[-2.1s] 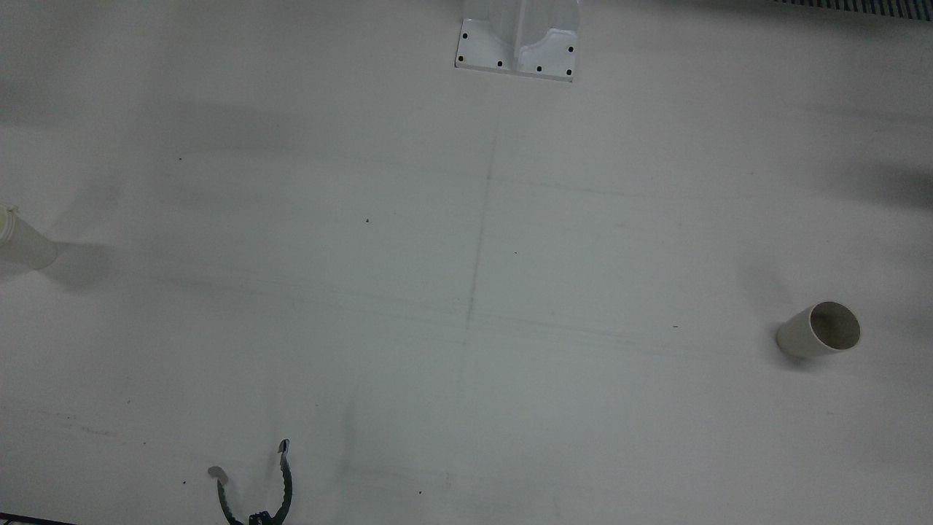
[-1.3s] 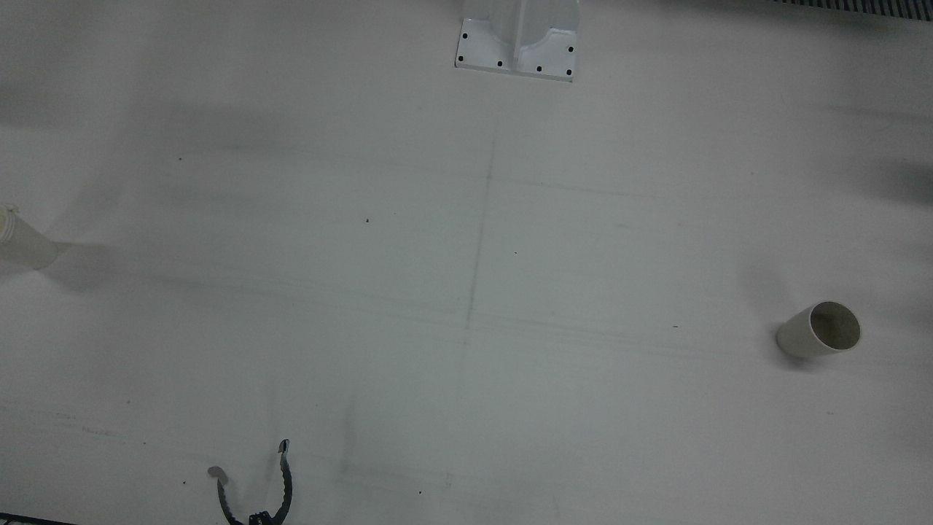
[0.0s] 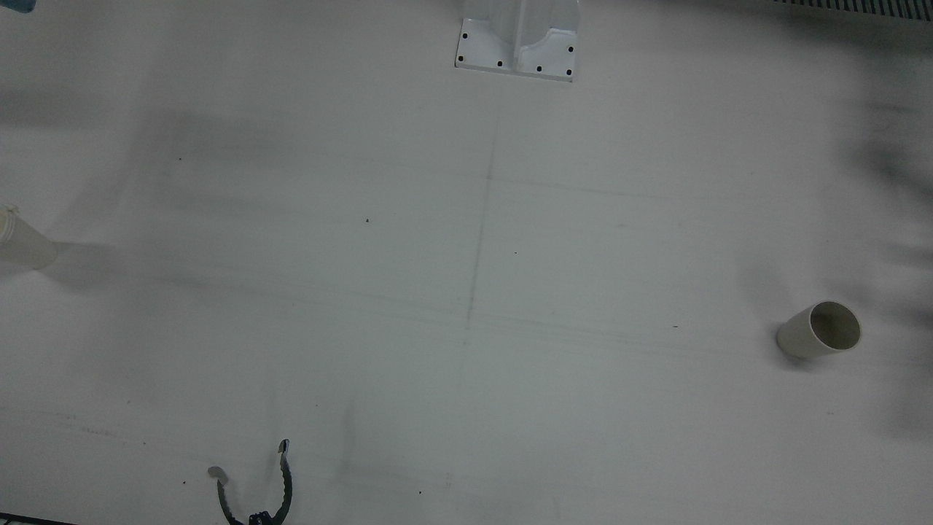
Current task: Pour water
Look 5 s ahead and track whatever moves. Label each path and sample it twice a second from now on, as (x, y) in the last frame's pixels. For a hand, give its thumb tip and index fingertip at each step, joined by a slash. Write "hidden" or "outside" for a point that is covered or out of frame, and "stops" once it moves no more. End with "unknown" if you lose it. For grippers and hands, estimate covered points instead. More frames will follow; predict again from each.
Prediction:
beige cylindrical cup: (818, 331) (818, 331) (818, 331) (818, 331) (818, 331) (818, 331) (816, 331) (814, 330) (811, 329) (805, 325) (799, 321)
right robot hand: outside (867, 262)/(915, 420) (849, 270)/(897, 418) (829, 278)/(874, 413) (812, 283)/(846, 400) (796, 287)/(817, 386) (788, 292)/(808, 373) (785, 297)/(809, 360) (782, 301)/(808, 348) (776, 298)/(801, 344) (770, 295)/(793, 340)

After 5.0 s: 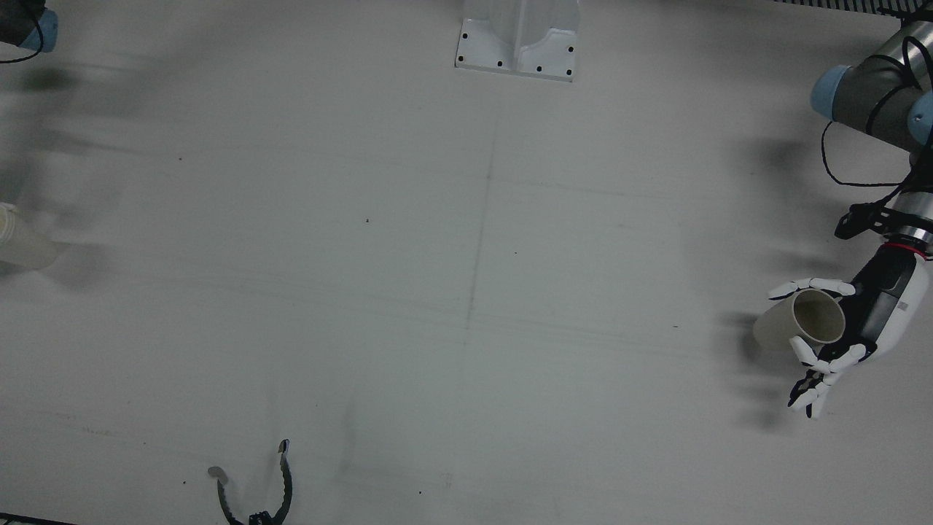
beige cylindrical cup: (799, 321) (801, 321) (802, 322) (789, 322) (757, 321) (696, 312) (593, 288) (530, 272) (500, 259) (478, 248) (494, 246)
white plastic pouring cup: (19, 241) (17, 244) (16, 247) (13, 247) (9, 243) (5, 244) (12, 240) (100, 200) (282, 202) (407, 200) (283, 179)
left robot hand: outside outside outside (35, 236)/(22, 286) (40, 244)/(34, 275) (39, 256)/(39, 280) (47, 264)/(53, 297) (148, 239)/(170, 264) (305, 216)/(340, 264) (412, 199)/(454, 263) (300, 211)/(326, 255)
right robot hand: (770, 295)/(793, 340) (771, 295)/(795, 340) (773, 296)/(798, 340) (760, 295)/(784, 339) (729, 294)/(749, 339) (670, 284)/(683, 329) (569, 259)/(570, 305) (507, 244)/(502, 290) (480, 229)/(469, 279) (460, 217)/(446, 269) (474, 216)/(466, 263)

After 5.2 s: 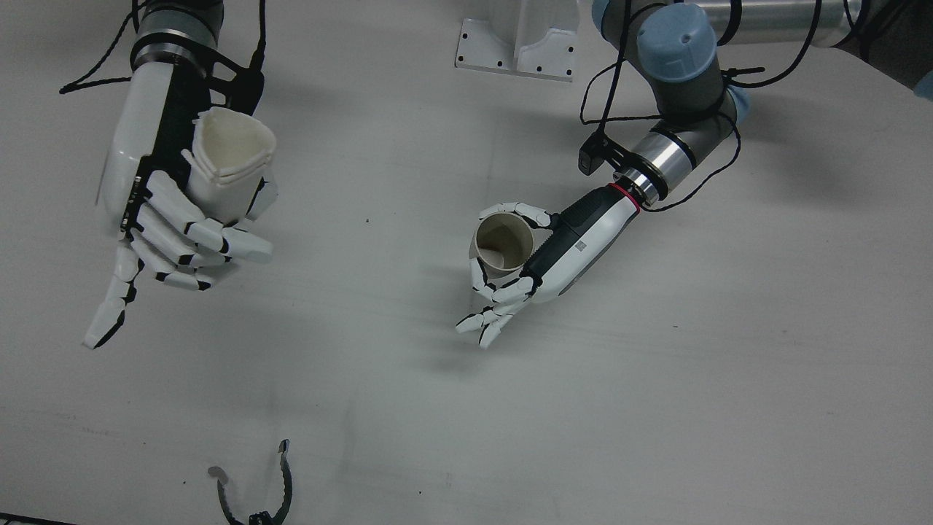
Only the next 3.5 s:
beige cylindrical cup: (501, 245) (616, 274) (730, 304) (837, 335) (874, 350) (883, 358) (887, 363) (891, 369)
white plastic pouring cup: (229, 169) hidden hidden hidden hidden hidden hidden (35, 258)
right robot hand: (480, 216)/(475, 261) (594, 244)/(597, 290) (706, 273)/(717, 320) (805, 302)/(827, 352) (844, 320)/(866, 368) (855, 328)/(871, 375) (861, 333)/(869, 380) (867, 338)/(867, 385)

